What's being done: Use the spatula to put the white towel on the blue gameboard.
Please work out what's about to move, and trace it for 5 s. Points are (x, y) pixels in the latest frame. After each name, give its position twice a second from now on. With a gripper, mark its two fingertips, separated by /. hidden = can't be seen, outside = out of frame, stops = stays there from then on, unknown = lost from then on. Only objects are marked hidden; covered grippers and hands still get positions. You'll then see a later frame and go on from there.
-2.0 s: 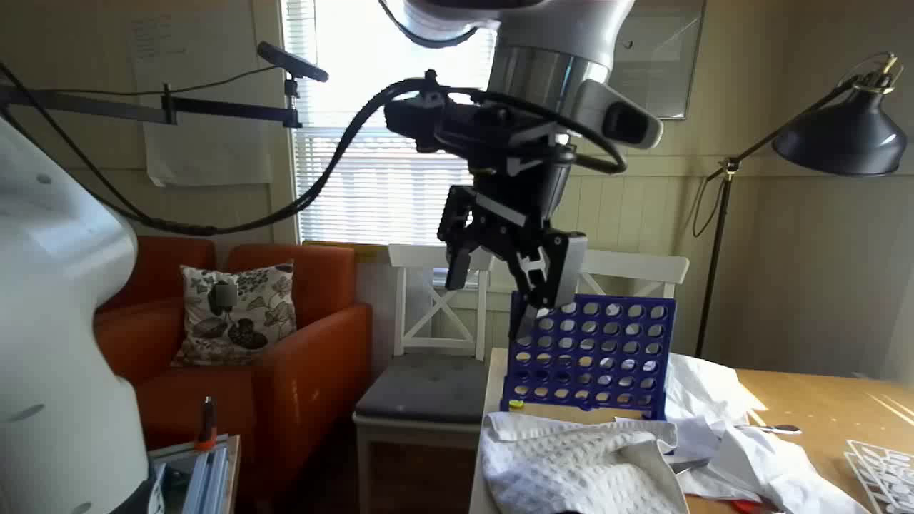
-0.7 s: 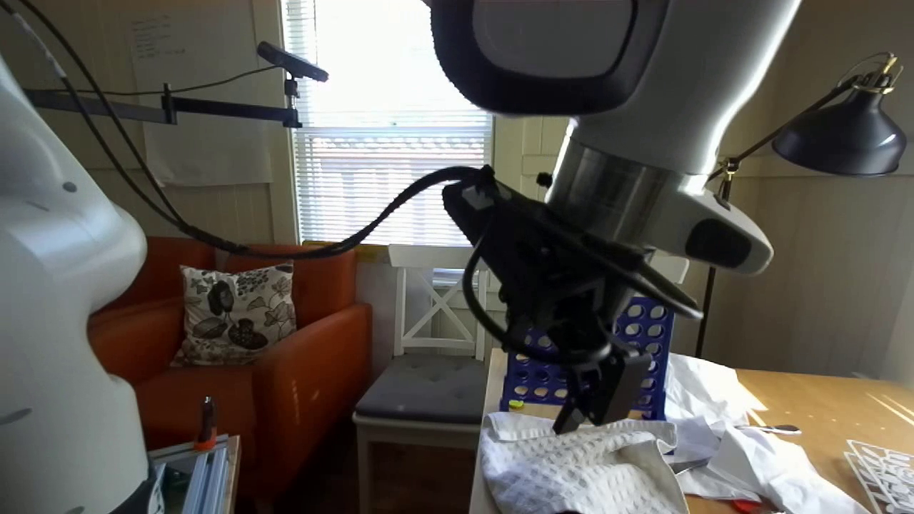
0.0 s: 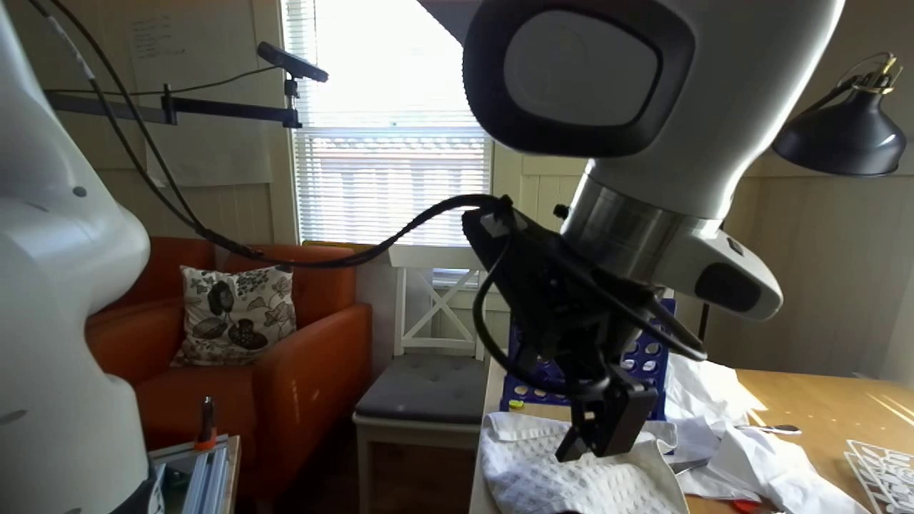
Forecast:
gripper: (565, 458)/(522, 379) outside/(530, 444) outside outside outside outside outside outside outside outside outside

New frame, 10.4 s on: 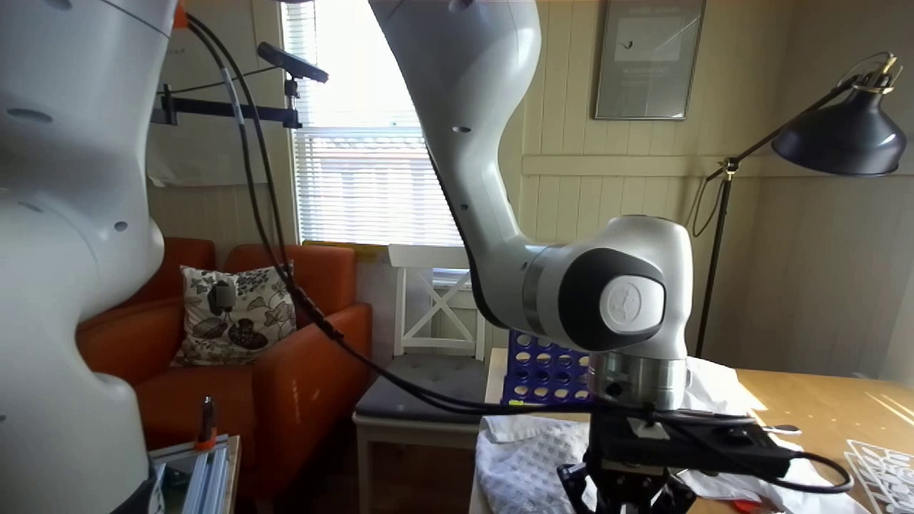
white towel: (571, 467) (578, 423) (576, 356) (578, 270) (578, 254) (597, 235) (622, 210) (625, 215) (602, 241) (590, 264) (576, 283)
gray spatula: hidden (628, 481) (670, 411) (688, 268) (689, 237) (701, 217) (717, 191) (712, 200) (672, 231) (639, 266) (607, 294)
gripper: outside (640, 503)/(620, 506) (662, 404)/(639, 411) (672, 250)/(647, 260) (674, 228)/(648, 238) (668, 222)/(645, 231) (714, 182)/(692, 189) (712, 204)/(693, 209) (678, 233)/(659, 235) (645, 271)/(625, 271) (614, 299)/(594, 298)

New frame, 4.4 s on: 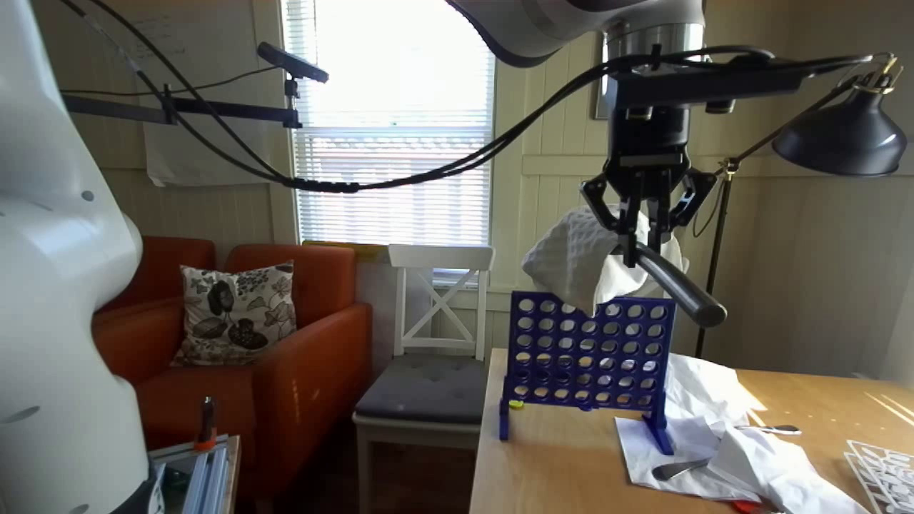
white towel: (593, 260) (578, 279) (584, 246) (594, 199) (598, 223) (593, 253) (585, 274) (581, 296) (617, 324) (626, 313) (598, 281)
gray spatula: (646, 260) (613, 288) (628, 242) (653, 176) (658, 203) (650, 245) (633, 271) (637, 293) (718, 305) (764, 256) (732, 204)
gripper: (654, 265)/(634, 266) (619, 293)/(599, 292) (645, 276)/(625, 276) (671, 168)/(653, 173) (668, 204)/(650, 209) (656, 251)/(638, 253) (641, 273)/(621, 274) (636, 300)/(614, 299) (729, 325)/(699, 327) (869, 285)/(838, 294) (688, 195)/(674, 202)

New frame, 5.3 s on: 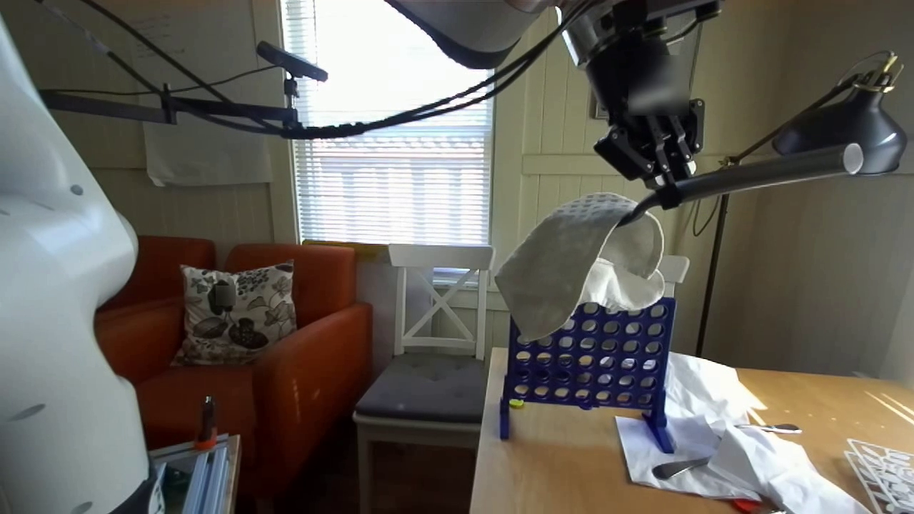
white towel: (578, 266) (582, 264) (578, 251) (577, 250) (577, 249) (576, 240) (578, 237) (594, 265) (591, 279) (589, 286) (590, 289)
gray spatula: (700, 193) (691, 199) (672, 193) (671, 193) (669, 192) (656, 188) (647, 188) (670, 221) (677, 231) (674, 236) (665, 234)
gripper: (692, 199)/(678, 206) (688, 203)/(672, 209) (676, 196)/(662, 202) (676, 196)/(662, 202) (676, 196)/(661, 202) (659, 179)/(644, 185) (652, 195)/(636, 199) (678, 226)/(659, 229) (680, 243)/(661, 245) (686, 254)/(666, 257) (656, 241)/(640, 245)

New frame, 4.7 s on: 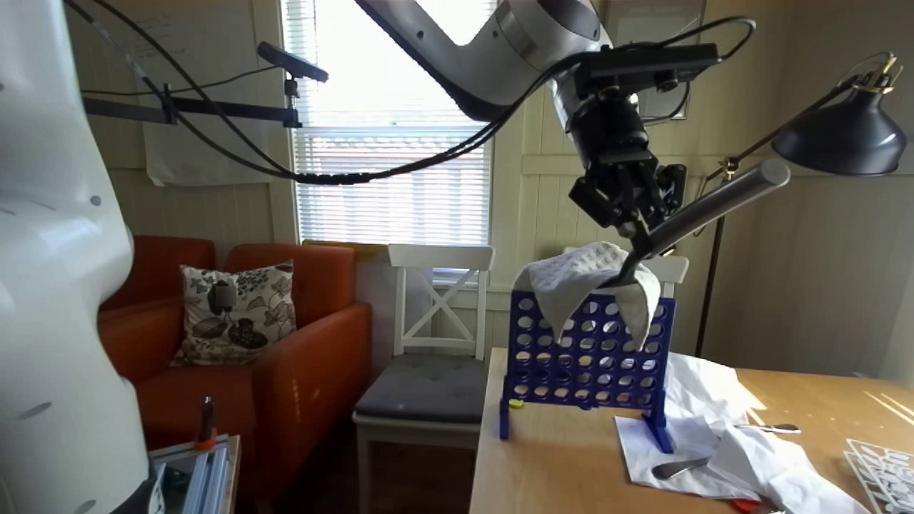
white towel: (590, 287) (590, 290) (592, 298) (586, 311) stops
gray spatula: (670, 236) (662, 233) (680, 237) (715, 227) (750, 232) (777, 250) (770, 324) (762, 397) (741, 468) (702, 512) (710, 511)
gripper: (670, 250)/(652, 253) (662, 246)/(645, 250) (680, 252)/(662, 254) (737, 230)/(717, 232) (827, 193)/(799, 194) (794, 265)/(762, 266) (758, 380)/(729, 379) (759, 395)/(731, 394) (742, 499)/(716, 495) outside outside

